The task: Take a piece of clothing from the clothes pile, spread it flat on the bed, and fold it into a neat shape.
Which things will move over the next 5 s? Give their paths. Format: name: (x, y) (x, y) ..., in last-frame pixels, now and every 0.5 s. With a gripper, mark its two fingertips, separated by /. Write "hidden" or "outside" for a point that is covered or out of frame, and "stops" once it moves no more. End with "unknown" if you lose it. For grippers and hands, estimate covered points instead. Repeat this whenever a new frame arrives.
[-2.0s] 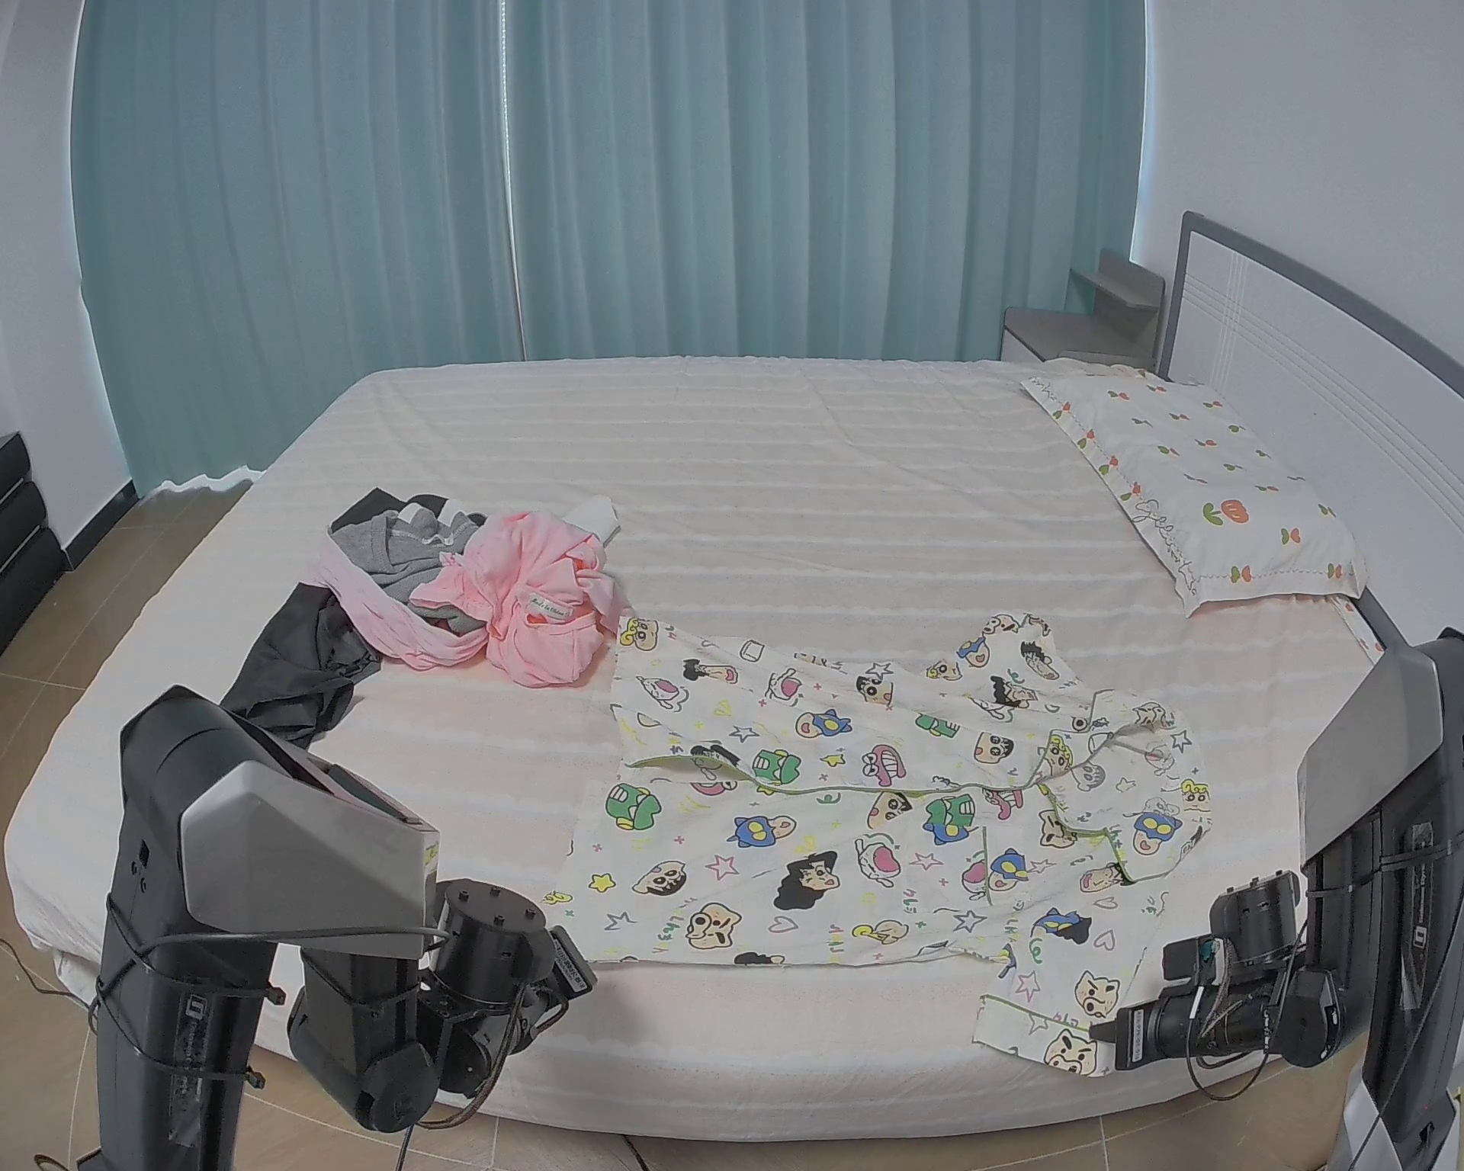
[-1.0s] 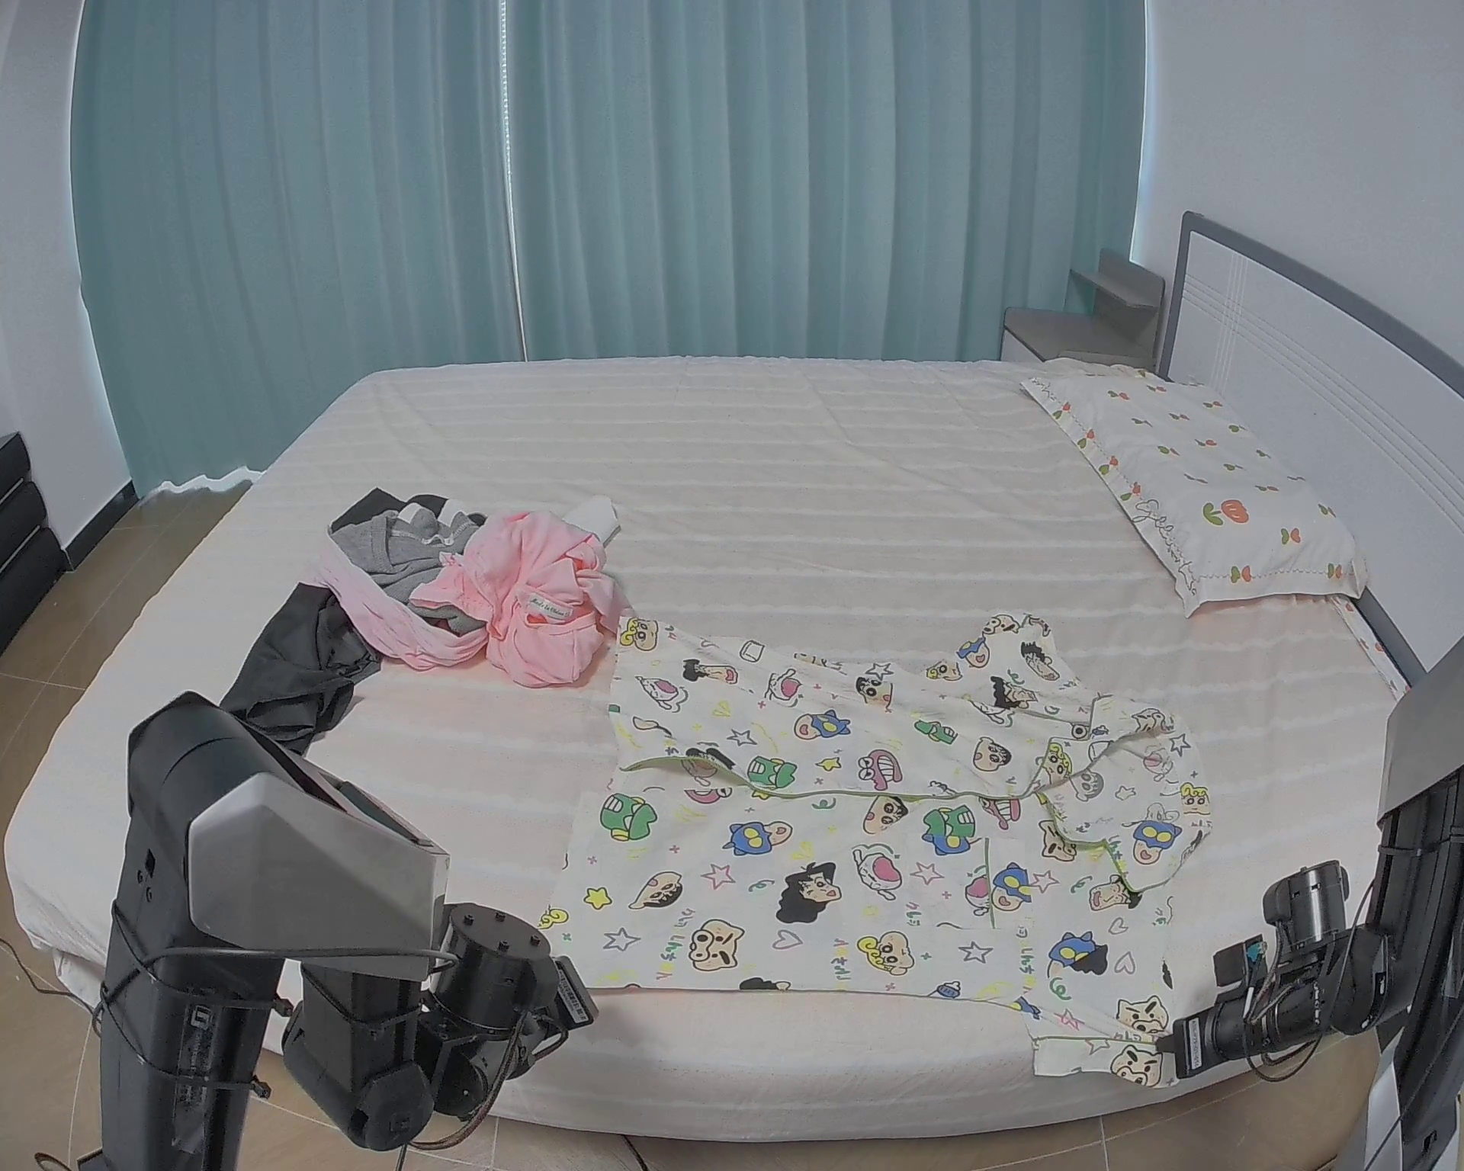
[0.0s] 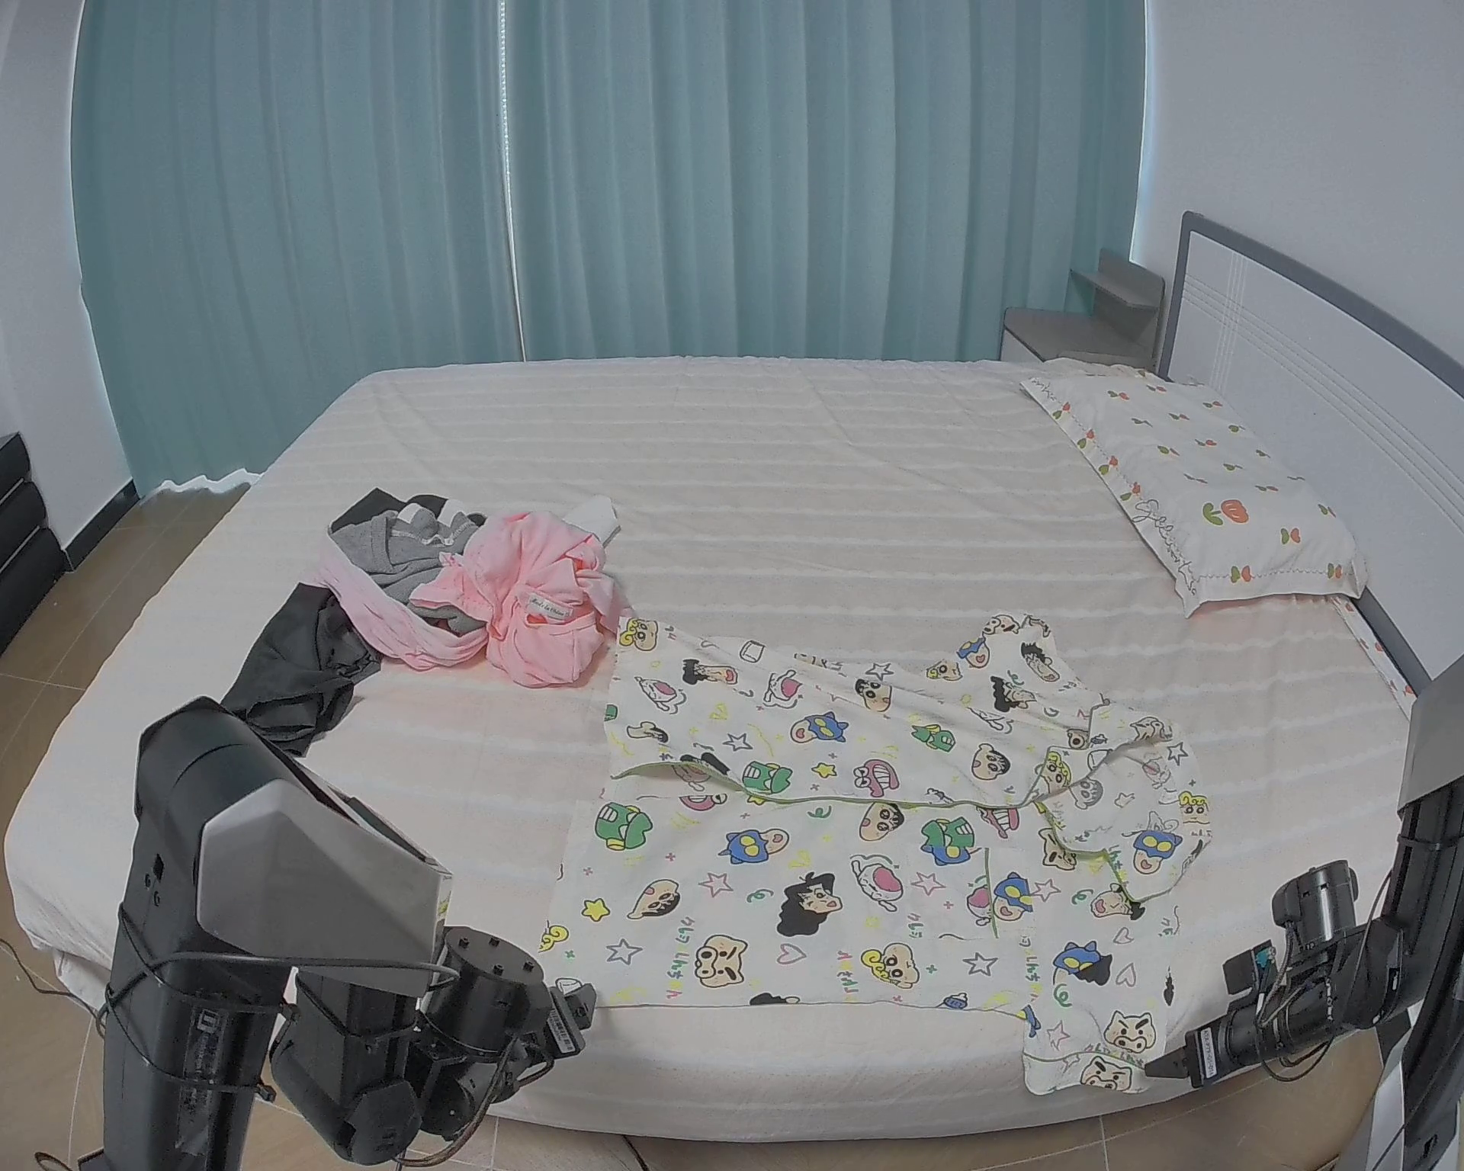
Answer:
cartoon print pajama shirt: (890, 835) (891, 863) (891, 890) (884, 914) (844, 919) (828, 929) (831, 953) (833, 972) stops
robot's left gripper: (488, 1013)/(585, 991) (489, 923)/(577, 871) (480, 872)/(558, 806) (489, 876)/(565, 807) (492, 883)/(569, 816) (490, 880)/(565, 812) (491, 887)/(567, 820) stops
robot's right gripper: (1147, 1070)/(1216, 1038) (1186, 991)/(1269, 956) (1196, 955)/(1280, 927) (1195, 956)/(1279, 928) (1191, 957)/(1275, 930) (1185, 961)/(1269, 934) (1162, 855)/(1237, 858) (1073, 684)/(1136, 719) (1006, 672)/(1064, 714) (1000, 707)/(1058, 748) (1031, 721)/(1034, 723)

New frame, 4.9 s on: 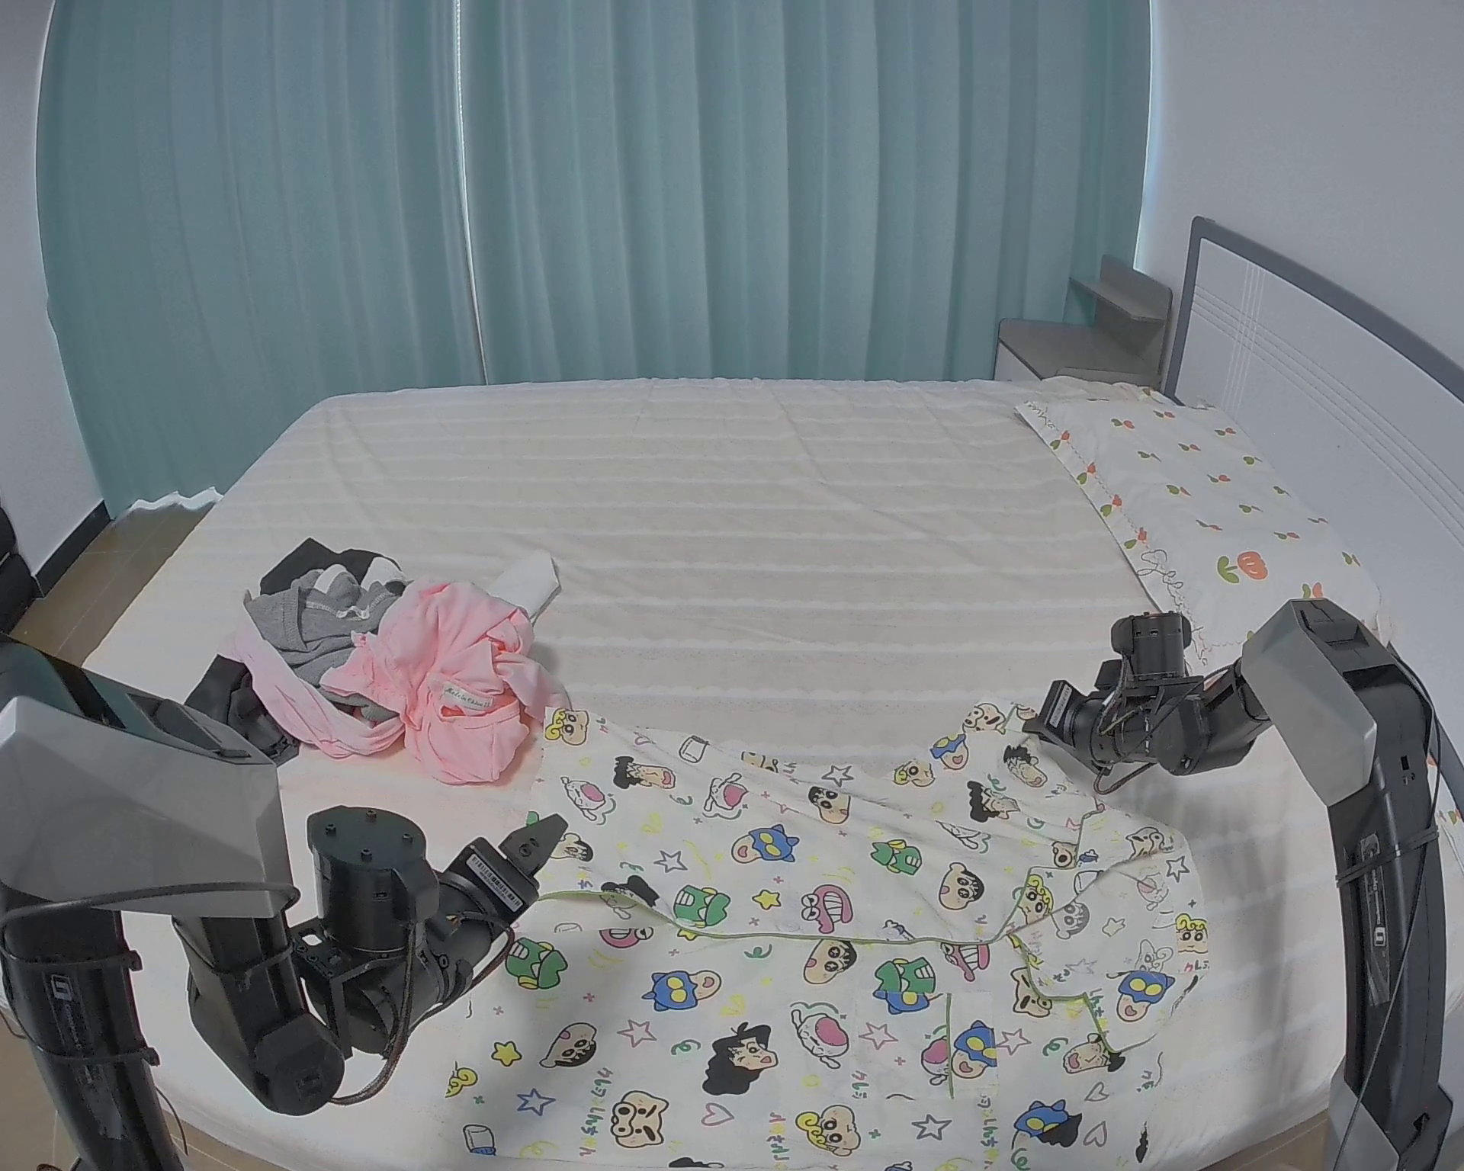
robot's left gripper: (488, 896)/(557, 825) (488, 897)/(556, 826) (488, 898)/(557, 828) (487, 898)/(556, 827) (489, 900)/(558, 830) (490, 901)/(559, 831) (489, 901)/(559, 831) (489, 902)/(558, 832) (497, 906)/(567, 838) (530, 900)/(599, 833) (577, 908)/(658, 855)
robot's right gripper: (1030, 725)/(1033, 728) (1039, 666)/(1042, 668) (1047, 642)/(1050, 645) (1041, 636)/(1090, 684) (1040, 697)/(1087, 739) (1050, 747)/(1058, 753) (1084, 723)/(1086, 725) (1097, 713)/(1099, 716) (1084, 692)/(1117, 727) (1111, 684)/(1148, 747) (1125, 674)/(1152, 743)

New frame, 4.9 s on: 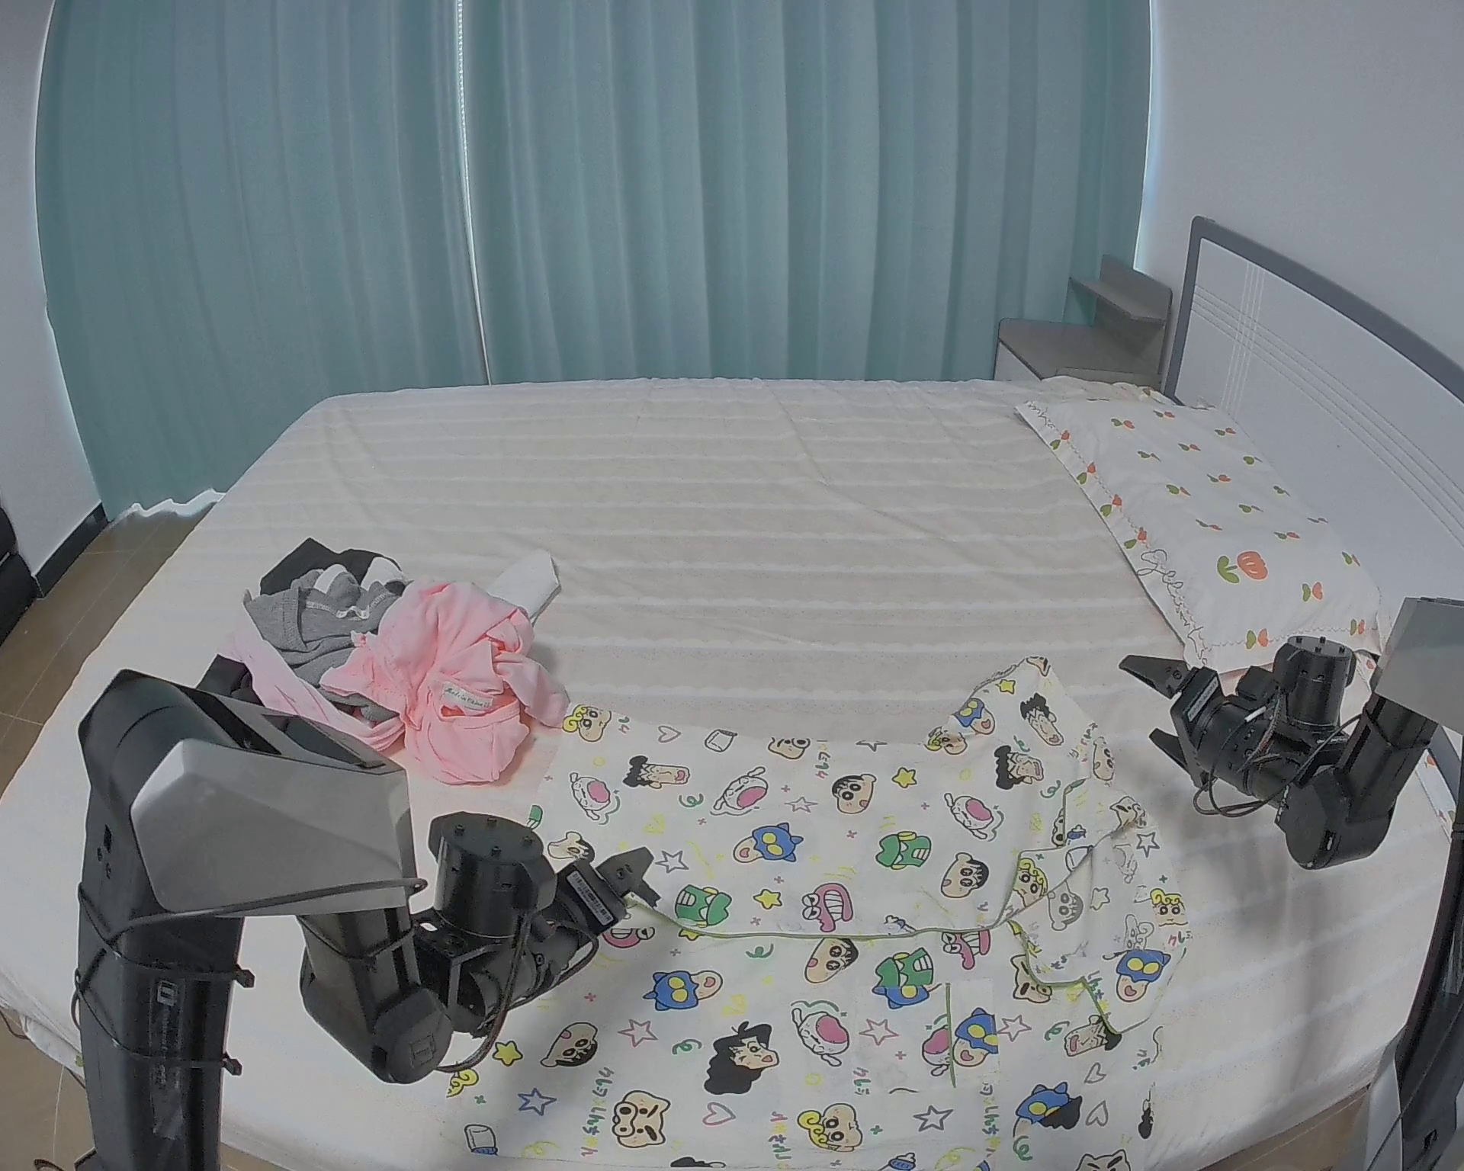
cartoon print pajama shirt: (839, 956) (839, 956) (839, 956) (839, 956) (839, 956) (839, 956) (839, 956) (839, 956) (837, 923) (833, 868) (828, 816)
robot's left gripper: (568, 911)/(648, 857) (553, 904)/(636, 850) (484, 886)/(563, 826) (541, 891)/(619, 833) (587, 914)/(673, 869) (514, 858)/(599, 809) (489, 873)/(579, 833) (454, 896)/(538, 855) (464, 926)/(544, 872) (480, 1008)/(569, 967) (476, 1004)/(566, 965)
robot's right gripper: (1126, 668)/(1154, 737) (1125, 677)/(1153, 747) (1126, 682)/(1155, 748) (1124, 689)/(1153, 754) (1123, 690)/(1153, 756) (1123, 692)/(1152, 757) (1122, 693)/(1152, 758) (1140, 667)/(1168, 735) (1157, 791)/(1200, 846) (1125, 910)/(1179, 944) (1119, 926)/(1175, 958)

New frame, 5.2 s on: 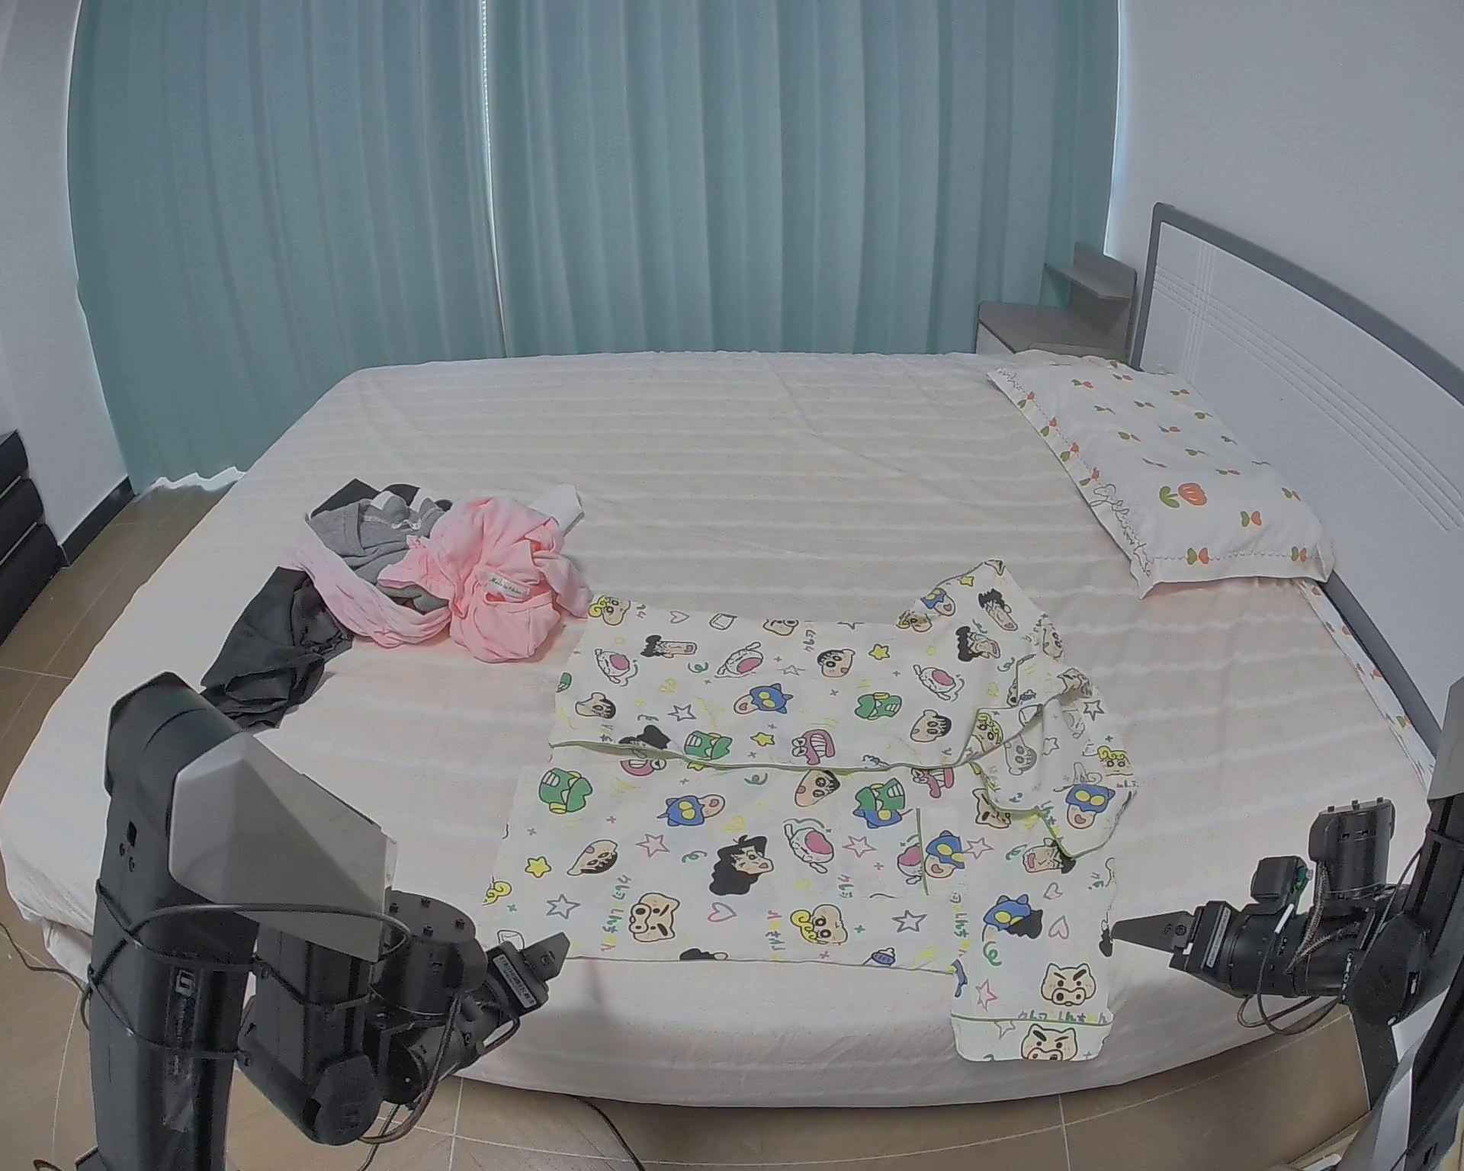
robot's left gripper: (471, 977)/(558, 935) (478, 941)/(559, 894) (506, 917)/(509, 915) (498, 914)/(501, 912) (499, 912)/(503, 910) (496, 911)/(500, 909) (495, 910)/(498, 909) (493, 912)/(496, 910) (485, 926)/(489, 925) (484, 937)/(487, 936) (478, 949)/(482, 947)
robot's right gripper: (1115, 930)/(1173, 960) (1109, 938)/(1168, 966) (1097, 964)/(1165, 970) (1056, 1022)/(1133, 1005) (1051, 1053)/(1129, 1035) (1023, 1026)/(1102, 1007) (1062, 1020)/(1072, 1018) (1097, 1009)/(1101, 1008) (1109, 1024)/(1113, 1023) (1117, 1053)/(1121, 1052) (1140, 1074)/(1144, 1072)

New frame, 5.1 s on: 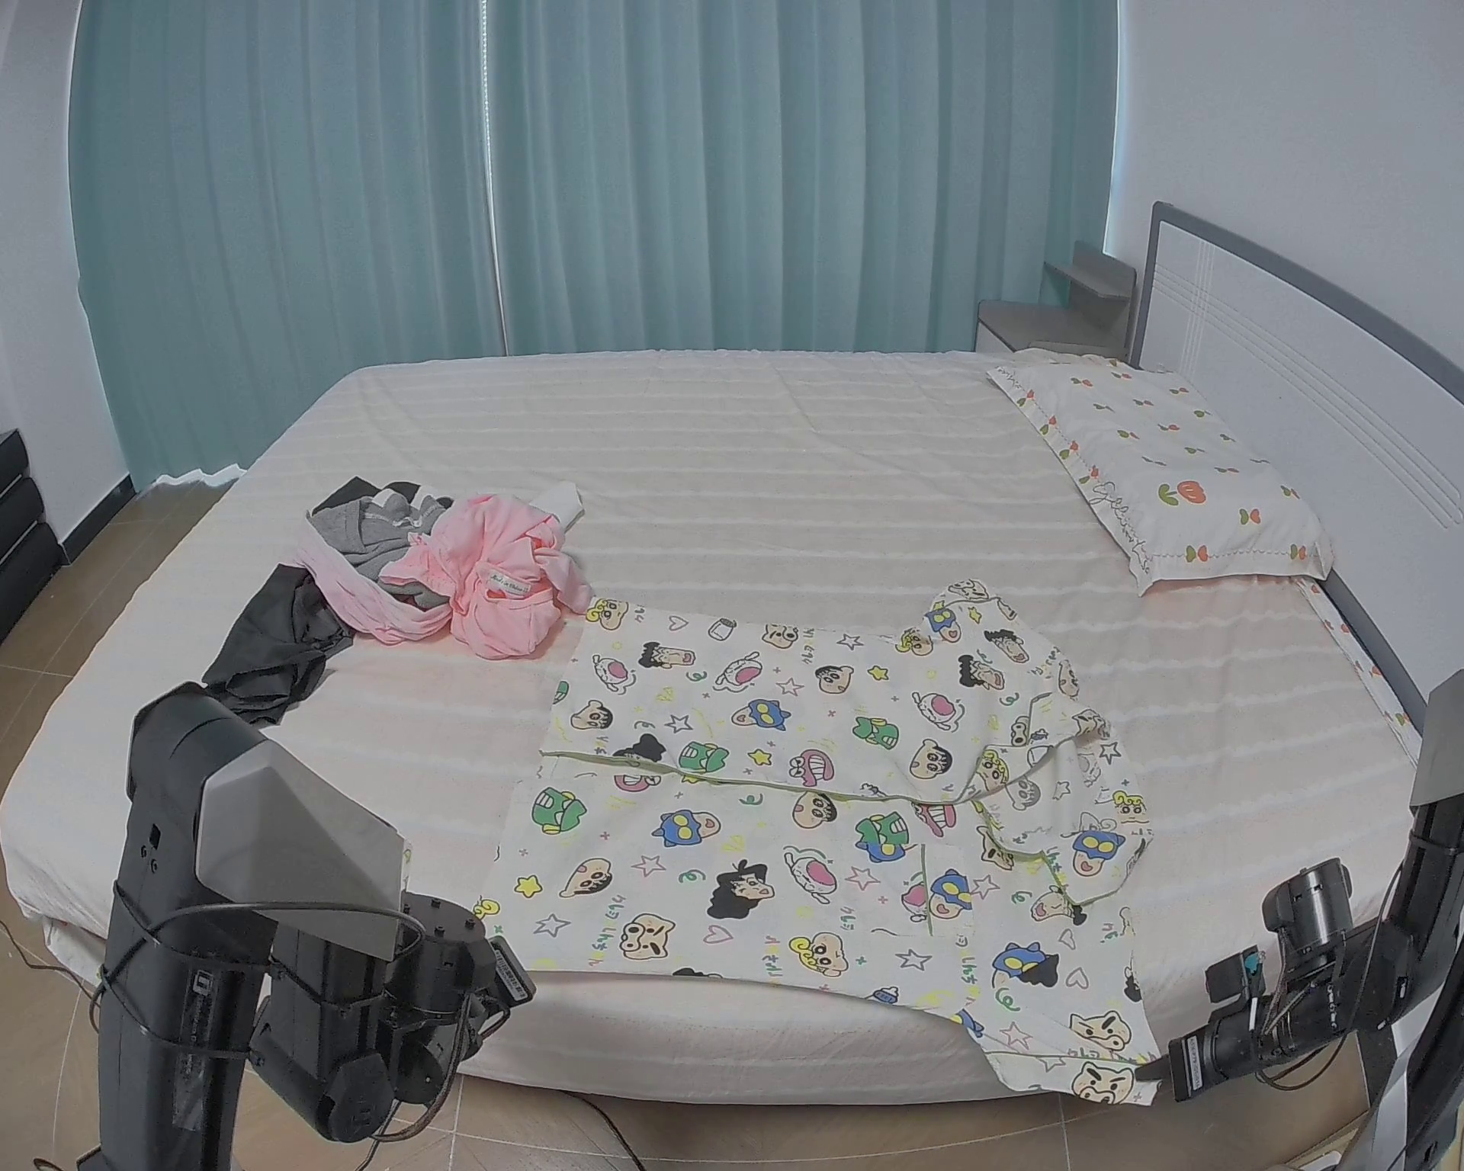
cartoon print pajama shirt: (833, 826) (833, 838) (836, 827) (840, 803) (843, 784) (839, 774) (839, 767) stops
robot's left gripper: (478, 953)/(481, 951) (471, 985)/(475, 984) (479, 912)/(483, 911) (498, 873)/(502, 872) (522, 818)/(525, 817) (533, 785)/(537, 783) (536, 759)/(539, 757) (537, 748)/(540, 746) (549, 746)/(558, 741) (514, 765)/(586, 709) (476, 812)/(542, 744)
robot's right gripper: (1141, 1076)/(1145, 1074) (1149, 1083)/(1153, 1081) (1159, 992)/(1163, 991) (1156, 886)/(1160, 885) (1132, 820)/(1136, 819) (1124, 779)/(1127, 779) (1120, 752)/(1123, 753) (1107, 738)/(1111, 739) (1102, 733)/(1105, 734) (1082, 730)/(1115, 745) (1076, 695)/(1127, 763)

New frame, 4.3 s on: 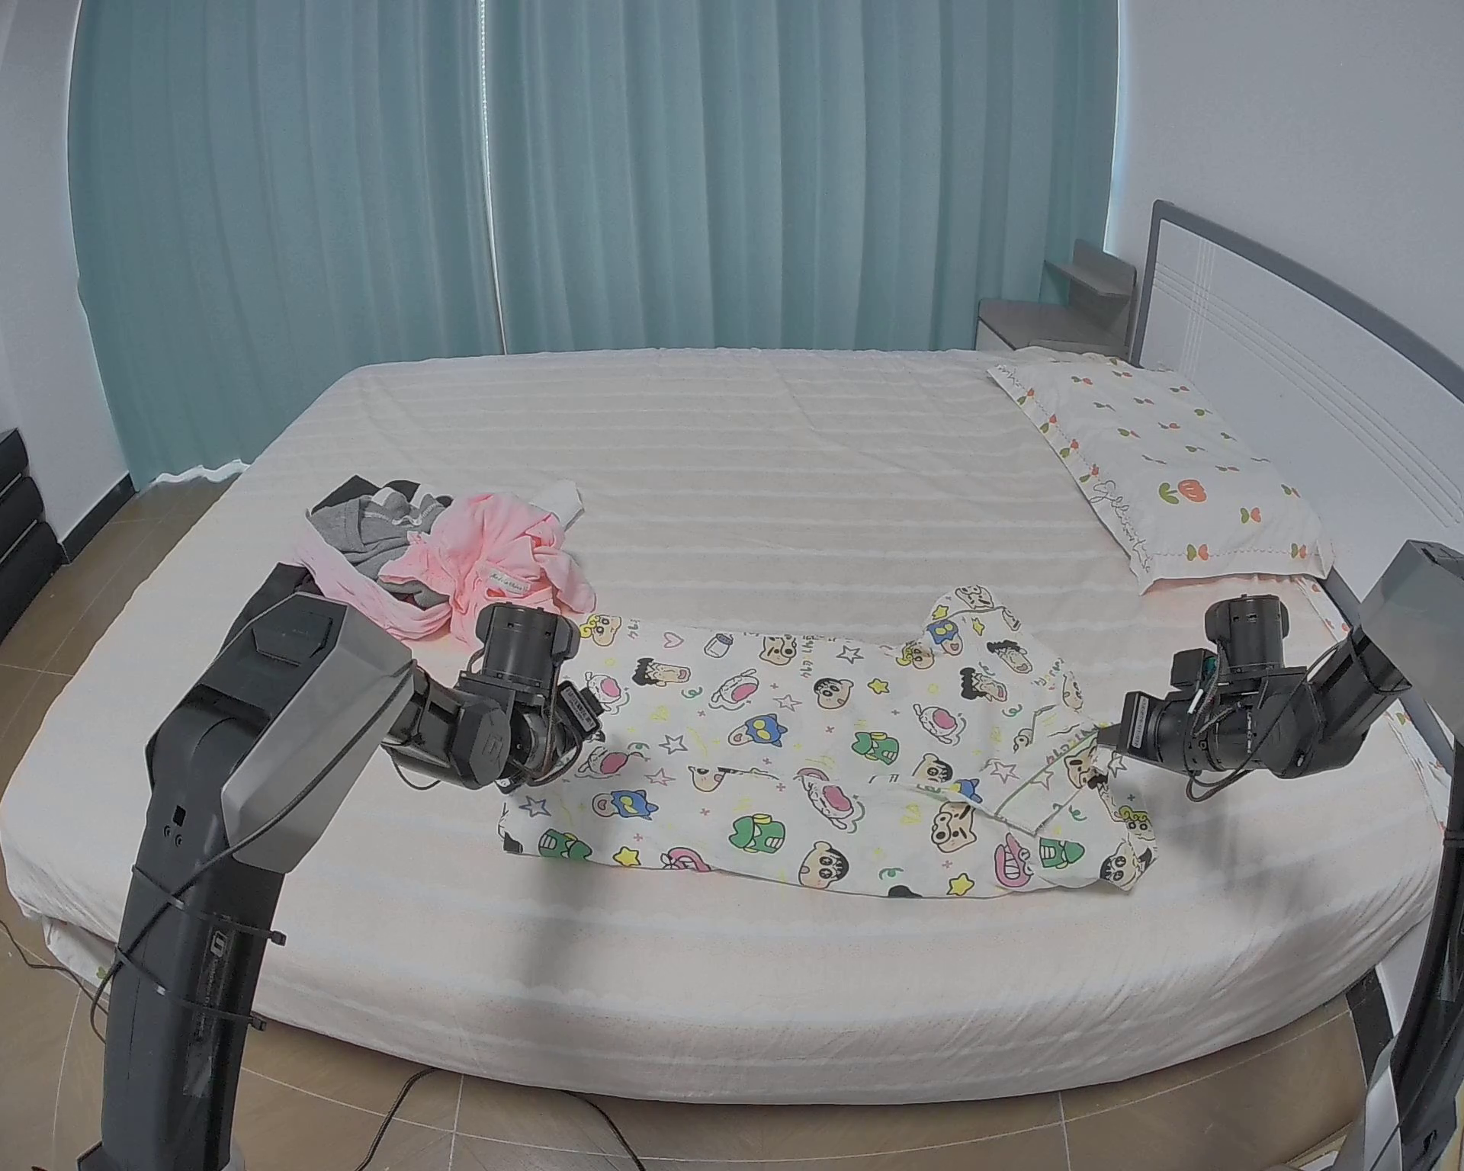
robot's left gripper: (520, 763)/(594, 711) (484, 782)/(555, 723) (481, 827)/(534, 744) (503, 848)/(551, 762) stops
robot's right gripper: (1100, 738)/(1104, 740) (1077, 705)/(1136, 754) (1050, 704)/(1100, 777) (1028, 743)/(1079, 812) (1027, 769)/(1081, 834) (1027, 782)/(1085, 842) (1038, 790)/(1067, 820) (1059, 801)/(1062, 804) (1060, 786)/(1063, 789) (1063, 825)/(1066, 828) (1036, 853)/(1084, 891)

